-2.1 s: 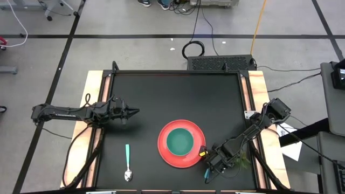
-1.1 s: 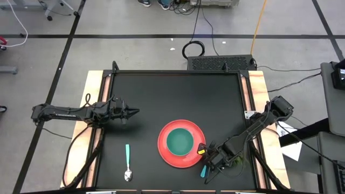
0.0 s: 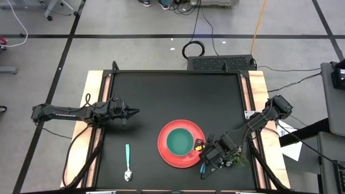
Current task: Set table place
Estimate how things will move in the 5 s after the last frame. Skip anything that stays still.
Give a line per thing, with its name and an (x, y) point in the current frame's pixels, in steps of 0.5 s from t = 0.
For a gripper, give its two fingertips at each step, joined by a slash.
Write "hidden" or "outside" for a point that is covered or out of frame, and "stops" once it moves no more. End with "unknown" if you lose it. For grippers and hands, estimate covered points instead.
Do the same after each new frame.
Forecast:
fork with blue handle: (206, 154) (203, 150) (202, 148) (200, 146) (199, 146) (198, 146) stops
right gripper: (205, 153)/(208, 154) (202, 150)/(205, 150) (200, 148)/(203, 148) (199, 146)/(201, 146) (198, 146)/(200, 146) (197, 146)/(200, 146) stops

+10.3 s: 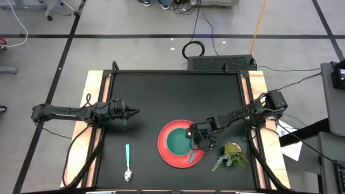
right gripper: (193, 144)/(196, 144) (193, 143)/(197, 145) (192, 142)/(198, 145) (196, 140)/(200, 144) (200, 134)/(203, 137) (205, 127)/(205, 129) (211, 116)/(211, 117) stops

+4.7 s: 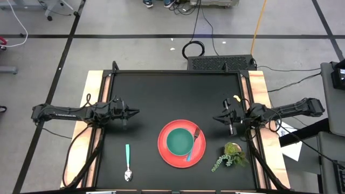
left gripper: (140, 110)/(140, 112) (137, 109)/(137, 110) (137, 115)/(136, 116) (136, 124)/(135, 125) (139, 134)/(138, 135) (143, 143)/(142, 144) (143, 144)/(142, 146) (143, 146)/(142, 148) (138, 150)/(136, 151) (136, 153)/(135, 154) (138, 165)/(136, 166)

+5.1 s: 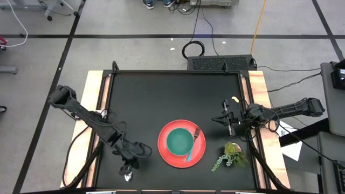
left gripper: (139, 168)/(137, 169) (135, 163)/(133, 164) (134, 156)/(126, 162) (134, 155)/(123, 163) (134, 156)/(122, 164) (133, 158)/(121, 164) (132, 159)/(120, 164) (131, 159)/(119, 164) (131, 159)/(119, 164) (133, 161)/(120, 165) (134, 162)/(121, 165)

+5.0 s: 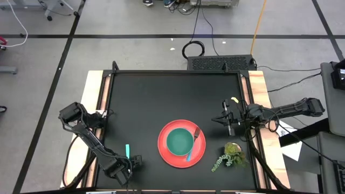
spoon with mint green handle: (128, 163) (128, 163) (128, 163) (128, 163) (128, 163) (129, 162) (132, 161) (133, 161) (138, 161) (142, 157) (142, 157)
left gripper: (134, 162)/(121, 165) (133, 162)/(122, 164) (133, 162)/(122, 164) (132, 162)/(124, 163) (129, 162)/(126, 163) (130, 162)/(127, 162) (133, 161)/(130, 161) (134, 160)/(132, 161) (139, 160)/(136, 162) (143, 156)/(141, 158) (143, 156)/(141, 158)

